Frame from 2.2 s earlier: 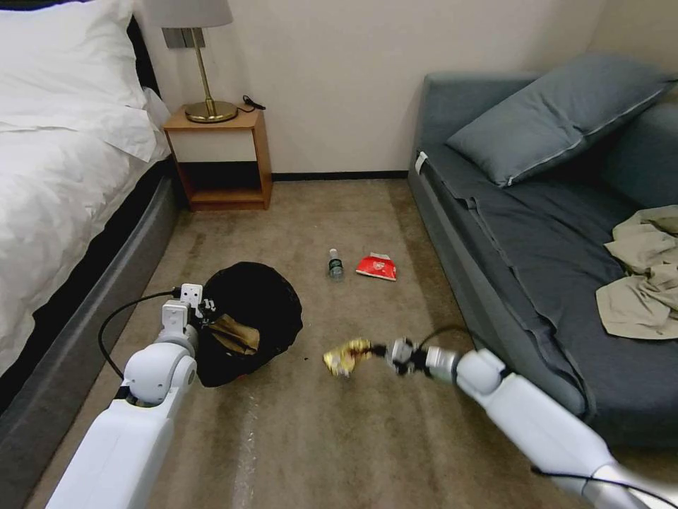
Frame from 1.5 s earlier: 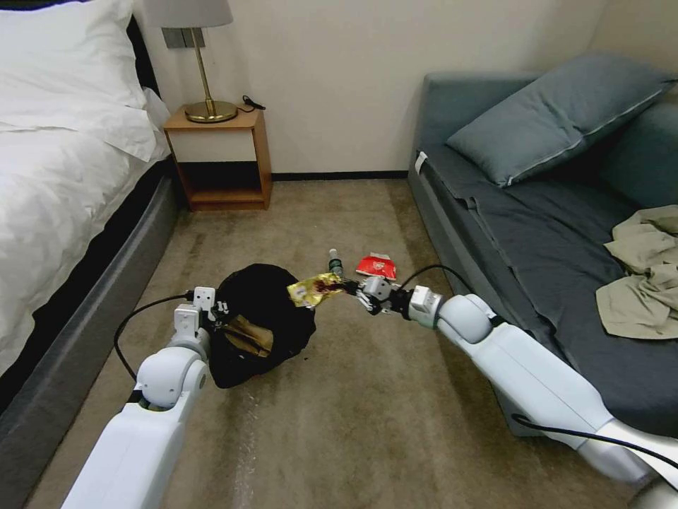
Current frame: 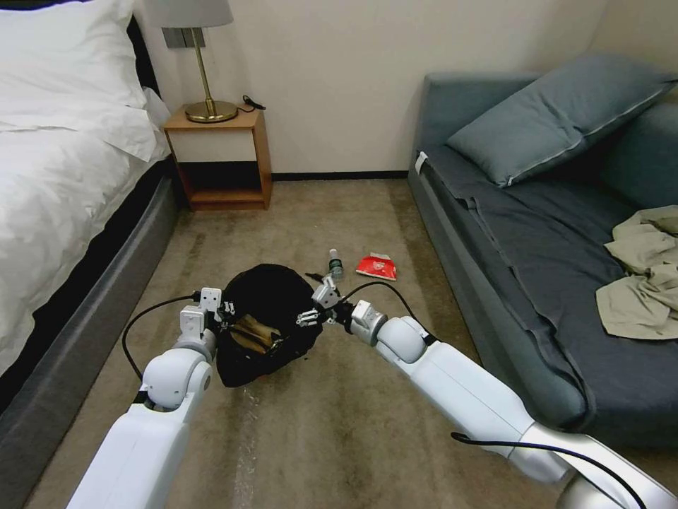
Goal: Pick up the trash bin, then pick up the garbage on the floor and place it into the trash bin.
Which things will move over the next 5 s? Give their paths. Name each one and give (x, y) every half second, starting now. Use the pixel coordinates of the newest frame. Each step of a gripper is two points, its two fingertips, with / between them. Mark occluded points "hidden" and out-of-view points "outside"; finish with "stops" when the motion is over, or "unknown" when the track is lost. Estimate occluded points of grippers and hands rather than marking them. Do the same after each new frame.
trash bin with black liner: (267, 324) (262, 323) (256, 321) (251, 319) stops
yellow snack wrapper: (269, 341) (265, 340) (260, 338) (255, 336) stops
red paper packet: (377, 267) (377, 267) (377, 267) (377, 267) (377, 268) (376, 269) (377, 273) (378, 284) (379, 294) (380, 308) (380, 325)
clear plastic bottle with green label: (336, 266) (336, 266) (336, 266) (336, 266) (335, 267) (335, 268) (335, 272) (334, 282) (334, 292) (334, 306) (336, 323)
robot's left gripper: (227, 295)/(229, 295) (213, 290)/(215, 290) (211, 287)/(213, 288) (209, 291)/(211, 291) stops
robot's right gripper: (310, 274)/(288, 305) (373, 280)/(344, 300) (421, 304)/(389, 317) (418, 318)/(385, 328) (417, 318)/(384, 327) (415, 318)/(382, 327) (413, 316)/(381, 326) (411, 314)/(379, 324) (407, 314)/(374, 324) stops

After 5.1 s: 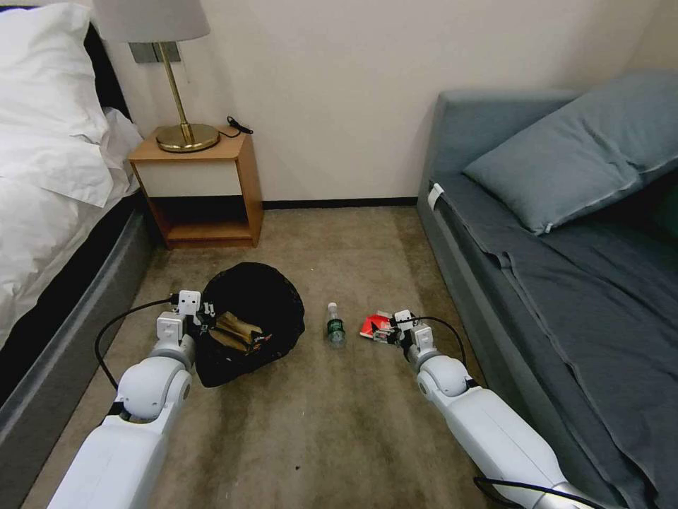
red paper packet: (380, 329) (388, 354) (394, 387) (398, 405) (398, 405) (398, 405) (398, 405) (398, 405) (397, 402) (397, 394) (397, 386)
clear plastic bottle with green label: (336, 327) (336, 352) (337, 383) (337, 401) stops
robot's right gripper: (404, 312)/(373, 323) (401, 313)/(370, 324) (403, 313)/(371, 325) (414, 318)/(386, 338) (408, 336)/(386, 364) (404, 359)/(387, 392) (406, 374)/(392, 408) (410, 380)/(397, 413) (409, 389)/(399, 412) (406, 394)/(404, 400) (407, 379)/(407, 379)

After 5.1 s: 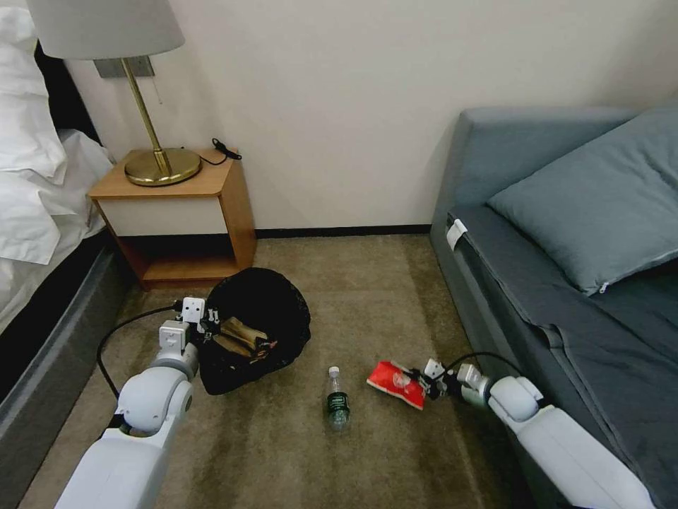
trash bin with black liner: (253, 330) (257, 331) (260, 333) (263, 334) (262, 332) (260, 332) (254, 333) (252, 336) (245, 340) stops
yellow snack wrapper: (260, 348) (263, 350) (266, 352) (269, 354) (267, 352) (264, 353) (258, 356) (256, 359) (248, 363) stops
red paper packet: (397, 384) (369, 346) (341, 309) (313, 284) (284, 308) (272, 334) (264, 340) (262, 343) (254, 347) stops
robot's left gripper: (212, 301)/(214, 301) (216, 302)/(218, 302) (220, 305)/(222, 306) (224, 308)/(226, 308) (222, 306)/(223, 306) (222, 304)/(223, 304) (213, 304)/(214, 304) (214, 309)/(215, 310) (203, 312)/(205, 312) (197, 311)/(199, 311) (197, 312)/(198, 312)
robot's right gripper: (407, 370)/(407, 370) (396, 306)/(396, 306) (366, 272)/(366, 272) (310, 274)/(310, 274) (288, 300)/(288, 300) (295, 305)/(285, 317) (332, 298)/(311, 327) (352, 326)/(341, 362) (353, 345)/(334, 375) (344, 363)/(322, 391) (337, 369)/(315, 395)

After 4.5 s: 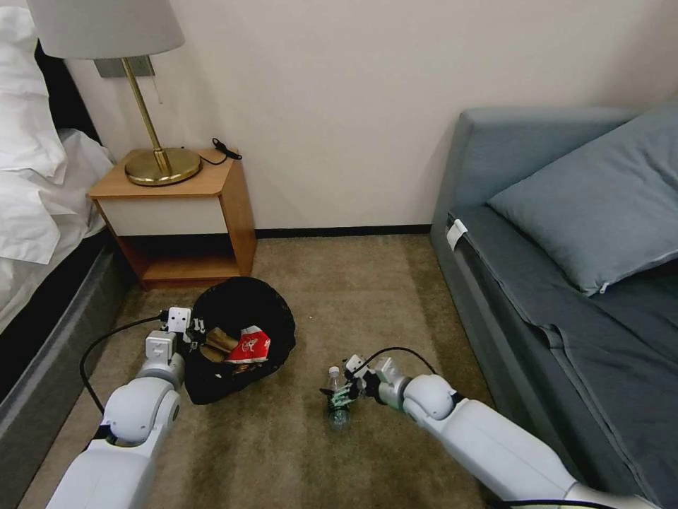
trash bin with black liner: (239, 339) (239, 340) (239, 341) (239, 340) (239, 340) (240, 340) (241, 340) (243, 339) (251, 343) (255, 346) (256, 348)
yellow snack wrapper: (243, 362) (243, 363) (243, 364) (244, 363) (244, 363) (244, 363) (246, 363) (247, 362) (256, 366) (260, 370) (262, 372)
red paper packet: (249, 346) (249, 347) (249, 348) (250, 348) (250, 348) (251, 347) (252, 347) (253, 346) (261, 349) (265, 353) (266, 355)
clear plastic bottle with green label: (337, 401) (337, 401) (337, 401) (336, 400) (336, 398) (340, 394) (359, 357) (361, 307) (314, 296) (276, 307) (256, 324)
robot's left gripper: (197, 311)/(199, 311) (197, 312)/(198, 312) (197, 312)/(199, 312) (198, 312)/(200, 312) (198, 312)/(200, 312) (198, 311)/(200, 311) (199, 311)/(201, 311) (201, 309)/(202, 310) (208, 314)/(210, 314) (218, 319)/(219, 319) (216, 319)/(217, 319)
robot's right gripper: (344, 363)/(322, 391) (337, 369)/(315, 395) (345, 376)/(323, 403) (346, 382)/(325, 409) (344, 390)/(331, 407) (343, 394)/(338, 400) (363, 356)/(358, 361) (367, 298)/(362, 305) (314, 292)/(310, 298) (265, 310)/(259, 316) (270, 324)/(253, 343)

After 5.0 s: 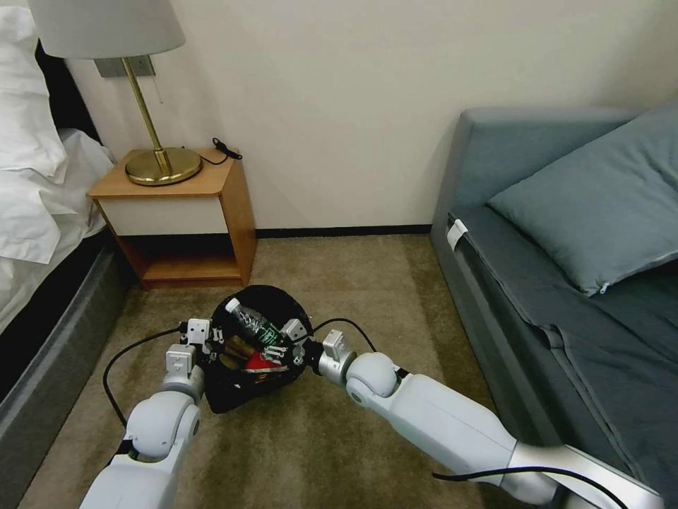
trash bin with black liner: (256, 348) (253, 346) (239, 329) (228, 328) (223, 332) (219, 337) stops
red paper packet: (266, 355) (267, 353) (261, 331) (253, 322) (247, 324) (241, 326) stops
clear plastic bottle with green label: (256, 324) (253, 364) (248, 344) (239, 338) (233, 338) (227, 337) stops
robot's left gripper: (216, 319)/(217, 319) (213, 317)/(214, 317) (190, 310)/(192, 309) (180, 319)/(182, 319) (174, 329)/(178, 326) (156, 334)/(182, 320) (139, 330)/(181, 314) (154, 314)/(198, 306) (178, 308)/(221, 306) (194, 310)/(235, 311) (193, 308)/(234, 310)
robot's right gripper: (270, 324)/(253, 343) (284, 312)/(256, 340) (305, 285)/(277, 311) (317, 290)/(291, 316) (318, 297)/(292, 324) (316, 297)/(288, 322) (321, 297)/(292, 320) (336, 294)/(305, 312) (356, 298)/(323, 311) (371, 299)/(338, 308) (379, 301)/(346, 309)

